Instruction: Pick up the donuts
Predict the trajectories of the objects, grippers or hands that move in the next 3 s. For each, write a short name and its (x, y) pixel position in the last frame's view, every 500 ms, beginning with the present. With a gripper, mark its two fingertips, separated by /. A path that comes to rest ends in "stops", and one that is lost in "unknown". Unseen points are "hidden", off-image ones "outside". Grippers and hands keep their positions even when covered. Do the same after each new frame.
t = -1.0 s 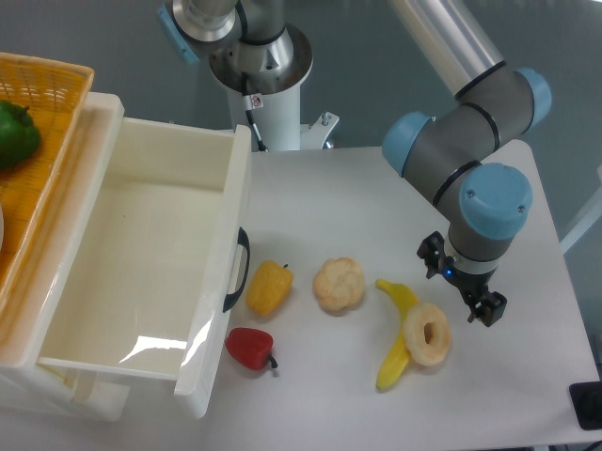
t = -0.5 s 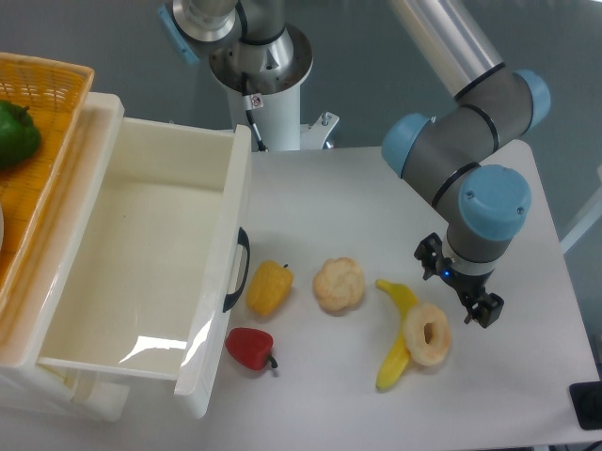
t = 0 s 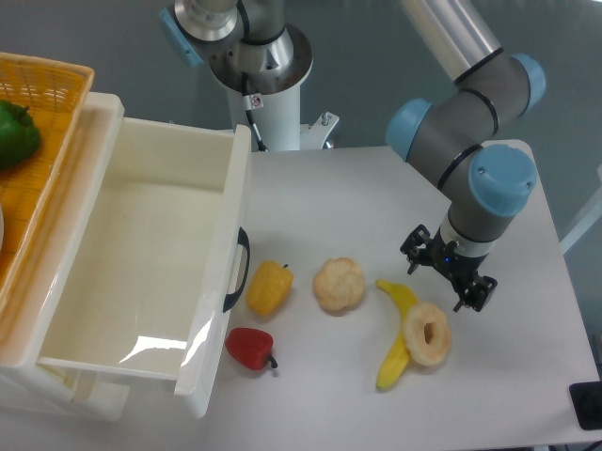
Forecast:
pale ring donut: (427, 335) (427, 335) (426, 335) (425, 335) (432, 338) (457, 337) (465, 324)
gripper: (457, 305)/(413, 271) (447, 309)/(401, 280) (440, 326)/(396, 297) (423, 325)/(400, 310) (420, 320)/(420, 320) (445, 318)/(445, 318) (456, 306)/(456, 306)

